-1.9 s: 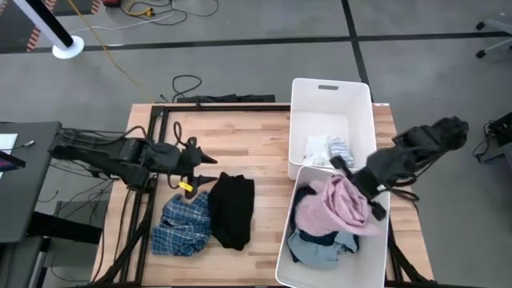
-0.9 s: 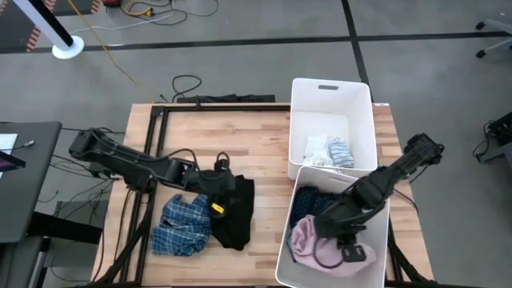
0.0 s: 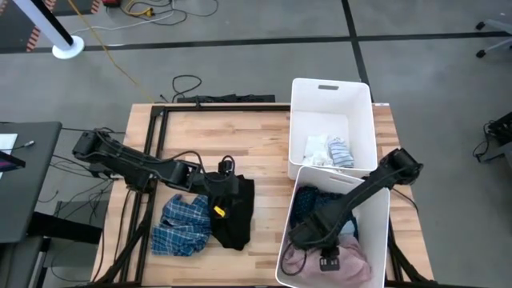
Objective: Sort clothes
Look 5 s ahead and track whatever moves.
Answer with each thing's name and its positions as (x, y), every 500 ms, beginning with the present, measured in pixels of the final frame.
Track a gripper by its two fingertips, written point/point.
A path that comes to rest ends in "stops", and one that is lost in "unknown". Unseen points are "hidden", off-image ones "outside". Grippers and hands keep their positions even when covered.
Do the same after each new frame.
pink garment: (327, 261) (322, 262) (319, 262) stops
robot's left gripper: (244, 185)/(243, 200) (248, 178)/(247, 194) (244, 160)/(244, 178) (242, 159)/(243, 177) (232, 164)/(233, 180) (226, 172)/(227, 188) (224, 172)/(226, 188) (222, 172)/(223, 188) (212, 173)/(214, 189) (198, 189)/(200, 204) (183, 206)/(185, 221)
robot's right gripper: (334, 259)/(334, 257) (325, 258)/(325, 257) (323, 260)/(323, 256) (321, 263)/(321, 251) (323, 249)/(321, 236) (320, 259)/(316, 245) (317, 259)/(316, 249) (322, 251)/(318, 239) (317, 224)/(311, 210) (296, 213)/(291, 199) (289, 215)/(284, 202)

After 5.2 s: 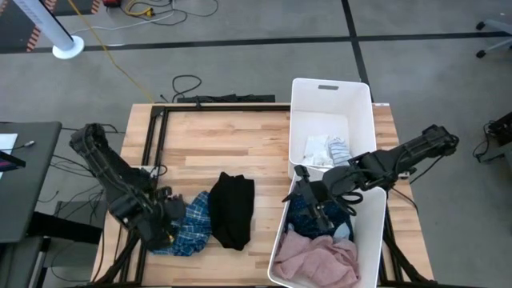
blue plaid garment: (182, 226) (184, 225) (185, 224) (188, 224) (195, 224) (199, 224) (191, 216) (196, 207) (210, 198) (231, 185) (255, 170)
robot's left gripper: (181, 211)/(182, 227) (185, 223)/(184, 239) (189, 221)/(189, 243) (193, 220)/(194, 241) (201, 219)/(202, 240) (204, 229)/(204, 233) (194, 226)/(194, 230) (197, 218)/(197, 222) (211, 209)/(211, 213) (232, 193)/(232, 198) (256, 182)/(255, 187)
robot's right gripper: (288, 215)/(283, 202) (287, 216)/(282, 202) (287, 216)/(282, 202) (287, 216)/(282, 202) (287, 216)/(282, 202) (287, 216)/(282, 202) (286, 216)/(282, 202) (287, 217)/(282, 203) (295, 225)/(290, 211) (318, 250)/(311, 237) (339, 265)/(330, 252)

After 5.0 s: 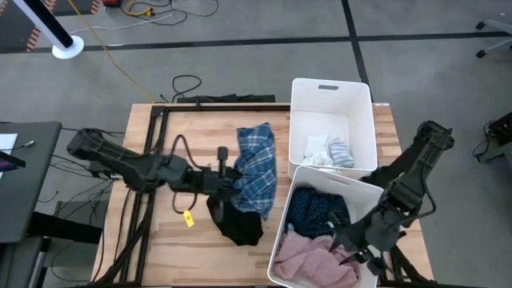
blue plaid garment: (255, 170) (305, 190) (323, 200) (332, 205) (324, 205) (320, 205) (317, 204) (316, 207) (313, 209) stops
robot's left gripper: (256, 182)/(255, 187) (301, 199)/(300, 204) (325, 212)/(323, 216) (328, 212)/(326, 216) (321, 212)/(320, 216) (314, 212)/(312, 216) (312, 209)/(310, 212) (312, 205)/(308, 219) (316, 210)/(308, 227) (280, 185)/(274, 204) (257, 178)/(253, 196)
robot's right gripper: (339, 265)/(330, 252) (358, 260)/(349, 246) (375, 260)/(363, 247) (376, 260)/(365, 246) (373, 257)/(363, 243) (371, 255)/(361, 241) (368, 253)/(359, 239) (362, 247)/(354, 232) (338, 237)/(333, 222) (320, 218)/(319, 205) (311, 212)/(312, 201)

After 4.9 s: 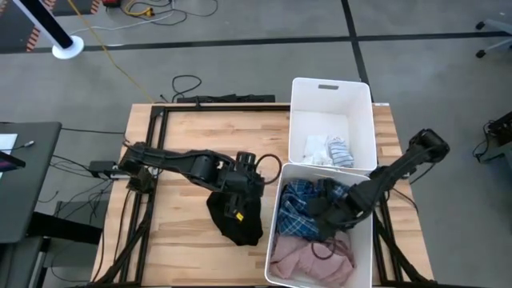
black garment: (236, 207) (236, 207) (236, 207) (236, 207) (236, 207) (238, 208) (239, 208) (239, 202) (239, 197) (238, 191) (239, 187)
robot's left gripper: (256, 178)/(252, 196) (255, 182)/(252, 199) (238, 188)/(236, 204) (237, 202)/(232, 217) (246, 200)/(239, 213) (250, 206)/(241, 217) (244, 213)/(242, 214) (242, 208)/(241, 209) (241, 200)/(240, 202) (237, 189)/(236, 191) (236, 183)/(236, 185)
robot's right gripper: (313, 212)/(313, 200) (309, 215)/(310, 204) (308, 215)/(309, 204) (308, 215)/(308, 204) (305, 216)/(305, 205) (303, 218)/(302, 207) (303, 218)/(302, 207) (303, 218)/(302, 207) (303, 221)/(301, 209) (301, 219)/(297, 206) (295, 215)/(291, 200)

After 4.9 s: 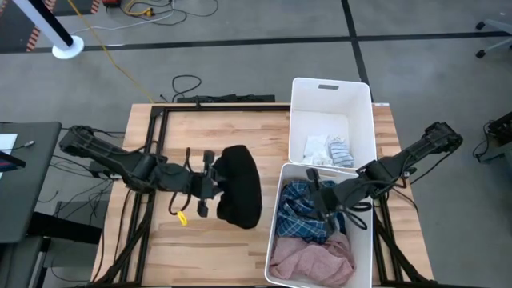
black garment: (238, 187) (239, 186) (237, 184) (242, 187) (246, 190) (250, 189) (259, 189) (290, 196) (322, 207) (331, 220) (331, 223)
robot's left gripper: (235, 183)/(235, 186) (237, 181)/(237, 184) (232, 175)/(232, 178) (238, 177)/(238, 180) (247, 180)/(247, 183) (248, 180)/(248, 184) (249, 177)/(248, 188) (246, 171)/(246, 188) (245, 174)/(244, 190) (244, 176)/(243, 192) (242, 178)/(241, 193)
robot's right gripper: (296, 214)/(292, 200) (292, 215)/(286, 196) (282, 203)/(279, 176) (267, 197)/(267, 168) (249, 194)/(253, 168) (250, 185)/(251, 174) (258, 177)/(258, 176) (293, 183)/(293, 182) (322, 192)/(321, 191) (334, 206)/(334, 205) (340, 216)/(340, 215)

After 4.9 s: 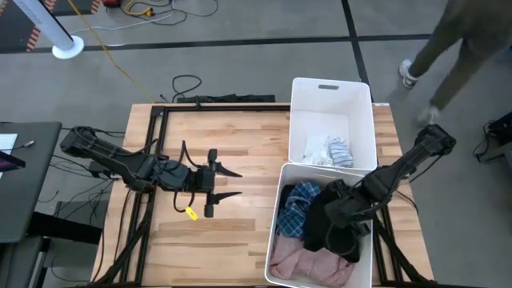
robot's left gripper: (243, 177)/(242, 192) (241, 178)/(240, 193) (239, 182)/(238, 197) (239, 182)/(238, 197) (239, 182)/(238, 197) (233, 172)/(233, 187) (211, 162)/(211, 177) (195, 152)/(197, 166) (189, 151)/(190, 165) (185, 152)/(186, 165) (185, 158)/(185, 171)
robot's right gripper: (339, 215)/(339, 214) (338, 218)/(337, 217) (340, 218)/(338, 214) (345, 217)/(342, 208) (343, 219)/(340, 208) (341, 220)/(334, 208) (342, 213)/(335, 201) (338, 207)/(330, 194) (354, 197)/(345, 182) (370, 190)/(361, 177) (378, 192)/(367, 181)

